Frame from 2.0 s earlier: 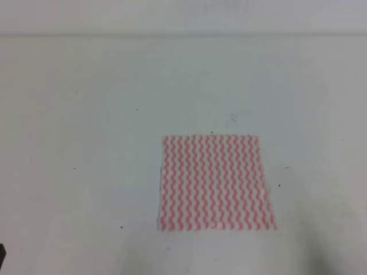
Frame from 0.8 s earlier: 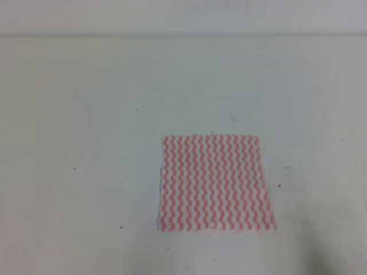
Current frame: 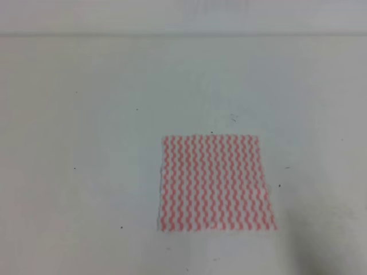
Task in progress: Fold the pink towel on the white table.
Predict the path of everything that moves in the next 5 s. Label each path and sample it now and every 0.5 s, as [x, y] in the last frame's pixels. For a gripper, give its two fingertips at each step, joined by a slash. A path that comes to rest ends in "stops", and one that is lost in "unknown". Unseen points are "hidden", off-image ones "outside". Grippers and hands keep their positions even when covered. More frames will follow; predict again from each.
robot's left gripper: outside outside [50, 177]/[50, 177] [95, 169]/[95, 169] [118, 173]/[119, 173] [137, 189]/[137, 190] [139, 192]/[139, 192] [140, 194]/[140, 194] stops
robot's right gripper: outside outside outside [341, 203]/[341, 203] [271, 203]/[272, 203] [262, 213]/[279, 215] [252, 219]/[284, 229] [253, 222]/[284, 232] [258, 220]/[289, 230] [258, 220]/[289, 230] [259, 227]/[288, 236]

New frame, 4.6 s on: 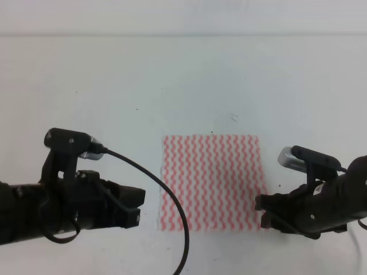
pink zigzag towel: [214, 183] [214, 183] [214, 183] [214, 183] [214, 183] [213, 182] [209, 176] [209, 174] stops
robot's left gripper: [141, 195]/[141, 195] [141, 195]/[141, 195] [141, 195]/[141, 195] [141, 196]/[141, 196] [142, 196]/[142, 196] [146, 202]/[146, 202] [154, 208]/[157, 213] [158, 199]/[165, 235] [157, 204]/[161, 241] [159, 206]/[162, 241] [161, 205]/[164, 237]
robot's right gripper: [258, 221]/[289, 231] [259, 228]/[288, 237] [257, 230]/[284, 239] [259, 227]/[278, 234] [266, 227]/[270, 228] [266, 212]/[266, 212] [261, 186]/[261, 186] [260, 182]/[261, 182] stops

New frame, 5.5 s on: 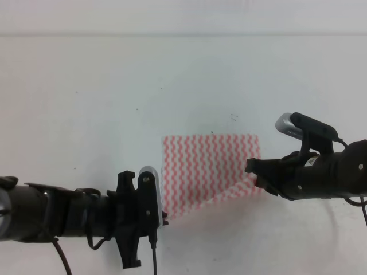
pink zigzag towel: [209, 171] [209, 170] [210, 169] [211, 166] [213, 163] [214, 160] stops
robot's left gripper: [161, 216]/[162, 226] [163, 211]/[163, 212] [166, 199]/[166, 199] [166, 168]/[166, 168] [167, 162]/[167, 162] [166, 154]/[166, 154] [165, 153]/[165, 153] [167, 145]/[167, 145] [166, 147]/[167, 147] [167, 149]/[167, 149] [168, 142]/[168, 142]
robot's right gripper: [260, 180]/[261, 180] [260, 182]/[261, 182] [260, 182]/[261, 182] [255, 164]/[256, 165] [251, 157]/[251, 157] [254, 153]/[254, 153] [255, 149]/[256, 149] [251, 144]/[252, 145] [249, 142]/[250, 142] [249, 147]/[250, 147] [248, 144]/[248, 144]

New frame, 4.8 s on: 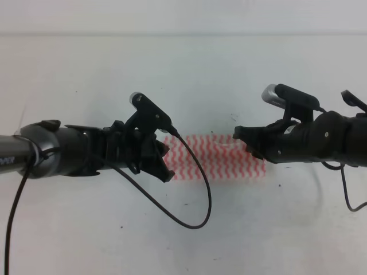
robot's left gripper: [167, 146]/[167, 147] [167, 138]/[167, 138] [166, 143]/[166, 143] [166, 144]/[166, 144] [166, 144]/[166, 144] [165, 144]/[165, 144] [165, 144]/[165, 144] [166, 142]/[166, 142] [162, 141]/[162, 141] [161, 141]/[162, 142] [154, 128]/[170, 144]
robot's right gripper: [249, 147]/[249, 147] [246, 141]/[246, 142] [246, 143]/[246, 144] [246, 144]/[246, 144] [246, 143]/[246, 144] [246, 142]/[246, 142] stops

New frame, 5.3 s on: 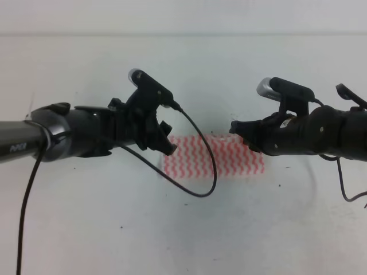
robot's left gripper: [150, 111]/[172, 129] [152, 97]/[172, 105] [172, 124]/[173, 124] [180, 149]/[180, 149] [184, 138]/[184, 138] [184, 138]/[184, 138] [181, 132]/[181, 132] [175, 121]/[175, 121] [178, 125]/[178, 125] [190, 127]/[190, 127] [201, 130]/[201, 130]
robot's right gripper: [246, 141]/[247, 141] [246, 142]/[247, 142] [247, 142]/[247, 142] [247, 142]/[247, 142] [247, 140]/[247, 140] [247, 138]/[248, 139] [247, 141]/[248, 141] [247, 140]/[248, 141] [251, 139]/[252, 139] [252, 137]/[253, 138] [253, 134]/[253, 135]

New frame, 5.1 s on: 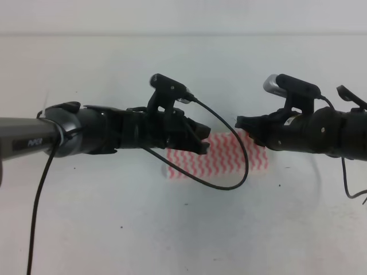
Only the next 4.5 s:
robot's left gripper: [203, 130]/[203, 131] [210, 135]/[210, 135] [213, 144]/[214, 144] [214, 146]/[214, 146] [214, 148]/[214, 148] [216, 146]/[216, 146] [227, 136]/[227, 137] [248, 137]/[248, 137] [256, 157]/[257, 157] [252, 174]/[252, 174]
robot's right gripper: [253, 134]/[254, 134] [255, 132]/[255, 133] [255, 132]/[256, 132] [255, 130]/[256, 131] [252, 121]/[262, 125] [251, 106]/[275, 114] [271, 118]/[272, 118] [303, 95]/[304, 95] [309, 88]/[310, 89] [309, 88]/[309, 88]

